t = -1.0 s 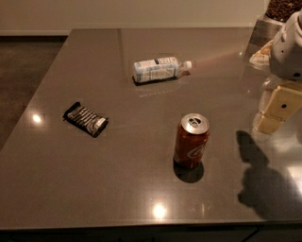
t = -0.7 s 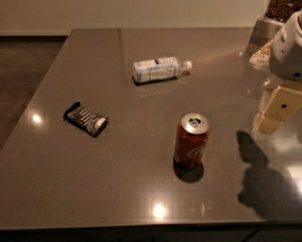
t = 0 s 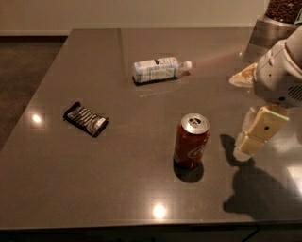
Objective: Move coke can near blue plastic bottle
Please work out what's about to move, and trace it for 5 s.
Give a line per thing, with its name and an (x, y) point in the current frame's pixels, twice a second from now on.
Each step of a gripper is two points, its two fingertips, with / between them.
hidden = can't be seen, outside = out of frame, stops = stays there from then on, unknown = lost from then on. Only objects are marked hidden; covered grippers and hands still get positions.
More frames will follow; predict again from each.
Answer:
red coke can: (191, 141) (191, 141) (191, 141) (191, 140) (188, 127) (182, 109) (174, 93) (172, 79) (173, 75) stops
beige robot gripper: (240, 157)/(230, 81) (218, 168)/(212, 91) (197, 173)/(196, 96) (180, 153)/(184, 109) (176, 132)/(180, 103) (170, 111)/(176, 87) (162, 93)/(170, 72) (160, 78)/(168, 60) (161, 73)/(169, 57) (163, 74)/(169, 57) (160, 78)/(170, 56)

